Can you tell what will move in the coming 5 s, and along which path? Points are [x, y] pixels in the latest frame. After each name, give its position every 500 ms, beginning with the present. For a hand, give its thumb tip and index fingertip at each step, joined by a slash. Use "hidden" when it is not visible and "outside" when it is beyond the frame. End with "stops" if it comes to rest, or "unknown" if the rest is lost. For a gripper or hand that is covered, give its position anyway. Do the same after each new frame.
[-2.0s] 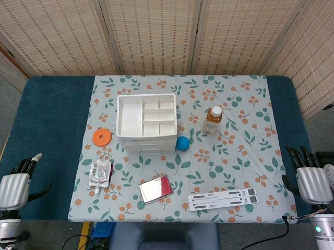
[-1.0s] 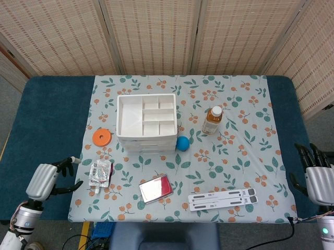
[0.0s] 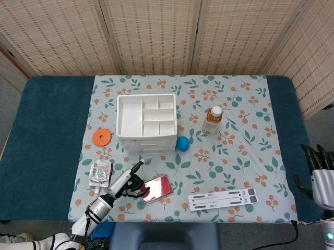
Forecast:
left robot hand: [149, 188]/[150, 158] [155, 177]/[152, 152] [158, 172]/[152, 148] [157, 164]/[152, 144] [159, 161]/[155, 143] [158, 158]/[156, 143] [158, 154]/[157, 140] [158, 152]/[158, 140] [157, 152]/[158, 141] [157, 155]/[158, 143] [156, 162]/[159, 153]

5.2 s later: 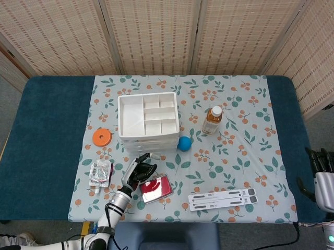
clear plastic drawer: [150, 130] [150, 130] [150, 130] [150, 130] [150, 130] [150, 130] [150, 135] [149, 141] [149, 147] [149, 152] [148, 155]
small black cap: hidden hidden hidden hidden hidden hidden [153, 142] [153, 145] [152, 151] [152, 156] [151, 159]
mahjong tile: hidden hidden hidden hidden hidden hidden [131, 143] [131, 147] [130, 152] [129, 156] [128, 159]
short wooden pencil: hidden hidden hidden hidden hidden hidden [149, 148] [149, 151] [148, 157] [147, 162] [147, 165]
left robot hand: [156, 165]/[159, 158] [144, 170]/[146, 153] [130, 160]/[130, 140] [134, 162]/[135, 141] [136, 161]/[137, 141] [137, 161]/[138, 142] [138, 162]/[137, 145] [137, 166]/[135, 150] [136, 170]/[134, 155] [134, 174]/[133, 159] [133, 177]/[133, 162]
right robot hand: [298, 178]/[305, 148] [299, 175]/[307, 145] [296, 174]/[304, 145] [300, 176]/[307, 146] [302, 177]/[310, 147] [303, 178]/[311, 148] [302, 177]/[311, 148] [301, 177]/[311, 148] [301, 178]/[310, 148] [301, 177]/[310, 148] [304, 177]/[313, 147]

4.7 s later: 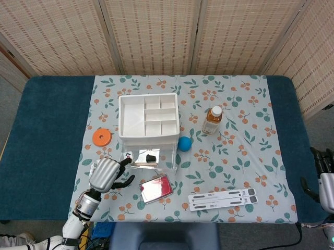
left robot hand: [134, 176]/[132, 161] [133, 177]/[133, 161] [131, 171]/[134, 153] [140, 164]/[151, 150] [149, 161]/[159, 152] [149, 160]/[160, 151] [151, 161]/[161, 154] [152, 161]/[162, 155] [152, 161]/[162, 153] [154, 160]/[163, 154] [156, 160]/[164, 155]
right robot hand: [302, 177]/[311, 148] [305, 176]/[314, 145] [307, 170]/[316, 139] [310, 169]/[319, 137] [312, 170]/[322, 138] [312, 171]/[322, 139] [314, 172]/[324, 140] [315, 173]/[325, 141] [316, 173]/[328, 142] [317, 173]/[329, 142] [319, 174]/[332, 143]

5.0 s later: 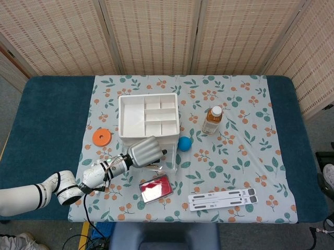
small black cap: [156, 159] [158, 158] [159, 157] [158, 155] [152, 151] [128, 144] [88, 146] [82, 152] [99, 152] [102, 152] [104, 153]
left robot hand: [156, 160]/[164, 155] [157, 159]/[164, 156] [159, 158]/[165, 154] [158, 156]/[164, 152] [151, 153]/[157, 147] [126, 148]/[130, 139] [86, 151]/[86, 141] [81, 156]/[82, 146] [98, 157]/[99, 146] [87, 152]/[89, 133] [67, 153]/[66, 131]
right robot hand: [319, 174]/[332, 143] [319, 174]/[332, 142] [319, 174]/[333, 143] [319, 174]/[333, 142] [318, 173]/[330, 141] [314, 173]/[326, 141] [309, 172]/[320, 140] [308, 173]/[319, 142] [309, 173]/[320, 142] [309, 174]/[319, 142] [294, 177]/[299, 146]

